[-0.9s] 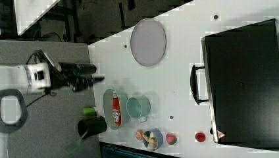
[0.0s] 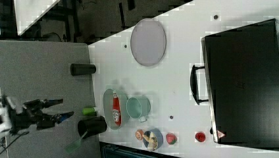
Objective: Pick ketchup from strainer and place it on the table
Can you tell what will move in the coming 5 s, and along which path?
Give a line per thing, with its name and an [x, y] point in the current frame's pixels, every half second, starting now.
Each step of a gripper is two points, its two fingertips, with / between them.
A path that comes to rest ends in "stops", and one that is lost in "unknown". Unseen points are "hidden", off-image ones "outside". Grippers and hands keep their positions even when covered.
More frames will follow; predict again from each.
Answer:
red ketchup bottle: [116, 110] [116, 110] [116, 110] [116, 110] [116, 110] [115, 109] [111, 108] [95, 105] [105, 87] [127, 83] [155, 85]
black robot gripper: [74, 113]/[63, 101] [89, 113]/[79, 107] [96, 109]/[88, 107] [104, 108]/[97, 108] [117, 113]/[112, 112] [120, 113]/[116, 112] [117, 114]/[111, 112] [100, 111]/[94, 108] [111, 94]/[104, 91] [133, 90]/[126, 87] [161, 92]/[154, 88]

